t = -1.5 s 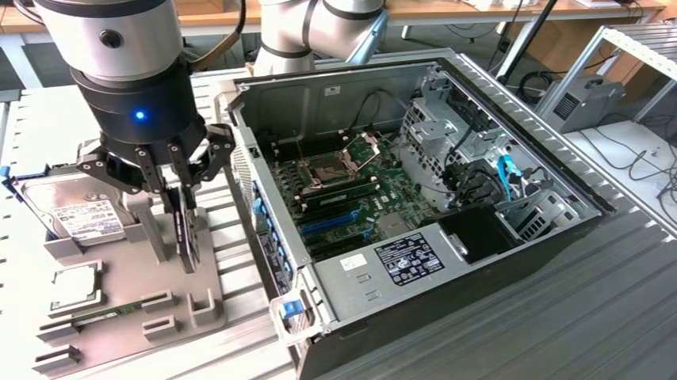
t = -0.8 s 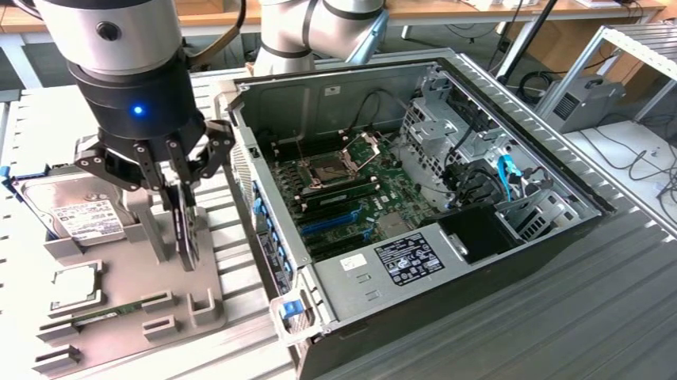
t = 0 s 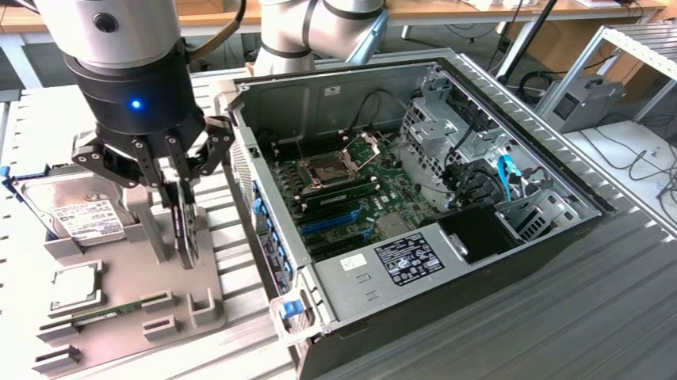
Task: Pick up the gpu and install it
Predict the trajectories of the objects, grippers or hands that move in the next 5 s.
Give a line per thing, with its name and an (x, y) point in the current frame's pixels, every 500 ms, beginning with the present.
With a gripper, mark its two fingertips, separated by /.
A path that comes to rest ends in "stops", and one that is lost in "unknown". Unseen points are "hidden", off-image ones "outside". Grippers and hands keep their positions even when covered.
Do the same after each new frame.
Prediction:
graphics card: (182, 217) (182, 216) (181, 215) (181, 213) (181, 212) (180, 209) (178, 206) (177, 202) (176, 200) stops
gripper: (188, 199)/(173, 203) (188, 198)/(172, 201) (188, 196)/(172, 199) (187, 194)/(171, 198) (187, 193)/(170, 196) (186, 191)/(170, 194) (185, 186)/(168, 189) (184, 183)/(167, 186) (183, 180)/(166, 184) stops

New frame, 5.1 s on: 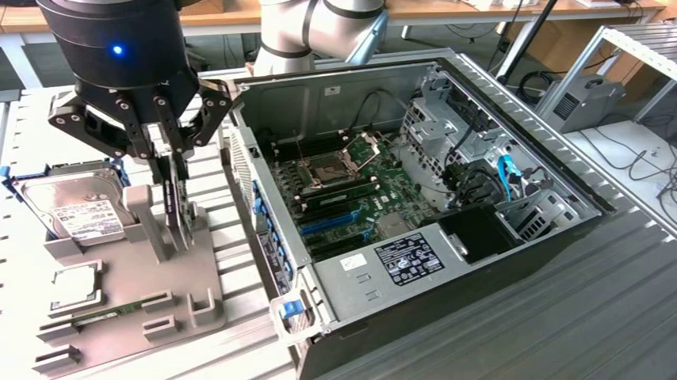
graphics card: (175, 194) (174, 192) (173, 189) (172, 187) (172, 185) (171, 183) (171, 180) (170, 177) (168, 175) stops
gripper: (182, 175)/(164, 178) (181, 173)/(164, 176) (180, 170)/(163, 173) (180, 168)/(162, 171) (179, 166)/(161, 169) (178, 163)/(160, 166) (178, 161)/(160, 164) (177, 158)/(159, 161) (176, 155)/(158, 158) (175, 152)/(156, 155) (174, 149)/(155, 151)

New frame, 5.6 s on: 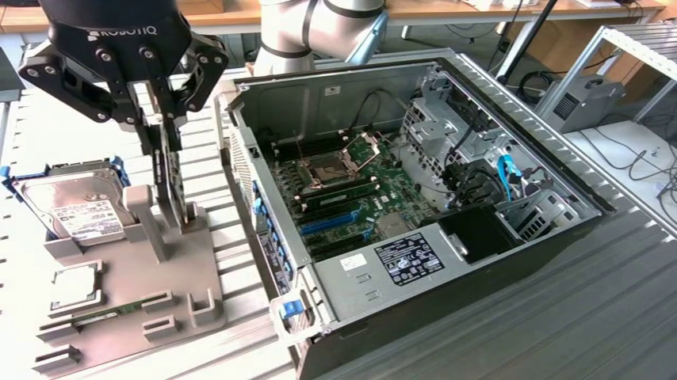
graphics card: (166, 167) (165, 164) (165, 162) (164, 160) (163, 157) (162, 155) (162, 152) (161, 149) (160, 147) (162, 144) (174, 141)
gripper: (173, 146)/(154, 148) (173, 143)/(153, 145) (172, 140)/(152, 142) (171, 137)/(152, 140) (170, 135)/(151, 138) (170, 132)/(150, 135) (169, 130)/(149, 132) (168, 127)/(148, 130) (168, 125)/(147, 127) stops

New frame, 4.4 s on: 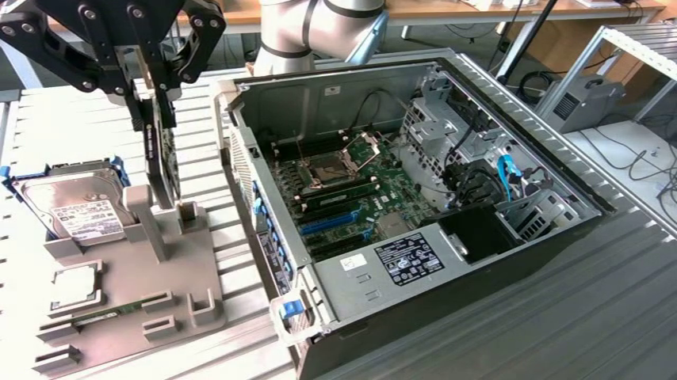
graphics card: (160, 145) (172, 142) (184, 139) (196, 137) (208, 134) (235, 129) (238, 128) (242, 127) (245, 126) (250, 126) (255, 125)
gripper: (167, 123)/(147, 125) (167, 120)/(146, 123) (166, 118)/(145, 121) (178, 117)/(158, 120) (220, 113)/(201, 116) (241, 110)/(223, 112) (244, 110)/(227, 112) (248, 109)/(230, 111) (251, 109)/(234, 111) (255, 108)/(238, 110) (259, 107)/(242, 110)

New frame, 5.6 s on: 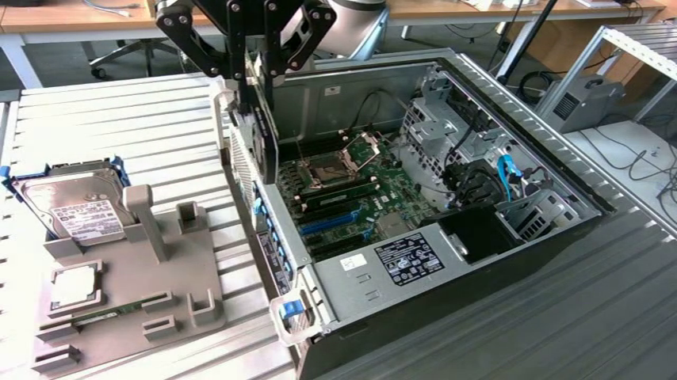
graphics card: (260, 123) (264, 123) (269, 122) (272, 121) (278, 121) (283, 121) (288, 120) (291, 120) (293, 119) stops
gripper: (264, 107)/(247, 109) (269, 106)/(252, 108) (273, 105)/(256, 107) (276, 105)/(259, 107) (280, 104)/(263, 106) (286, 103)/(270, 105) (291, 103)/(275, 105) (294, 102)/(278, 104) stops

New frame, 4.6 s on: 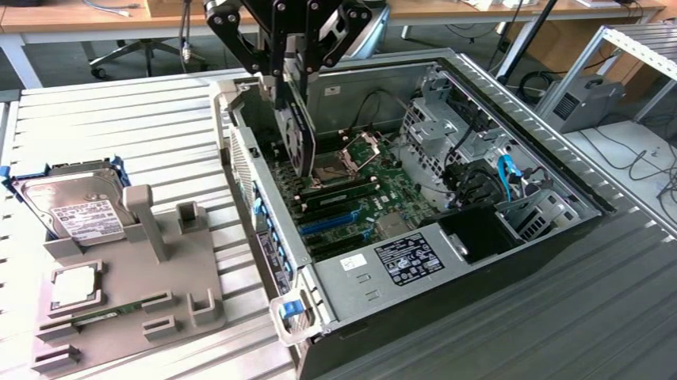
graphics card: (295, 119) (297, 119) (299, 119) (301, 119) (303, 118) (306, 118) (308, 117) (311, 117) (313, 116) (316, 116) (319, 115)
gripper: (297, 102)/(281, 104) (298, 102)/(282, 104) (299, 102)/(283, 104) (301, 102)/(285, 104) (304, 101)/(288, 103) (306, 101)/(291, 103) (309, 101)/(293, 103) (311, 100)/(296, 102) (314, 100)/(298, 102) (317, 100)/(301, 102) (319, 100)/(304, 101)

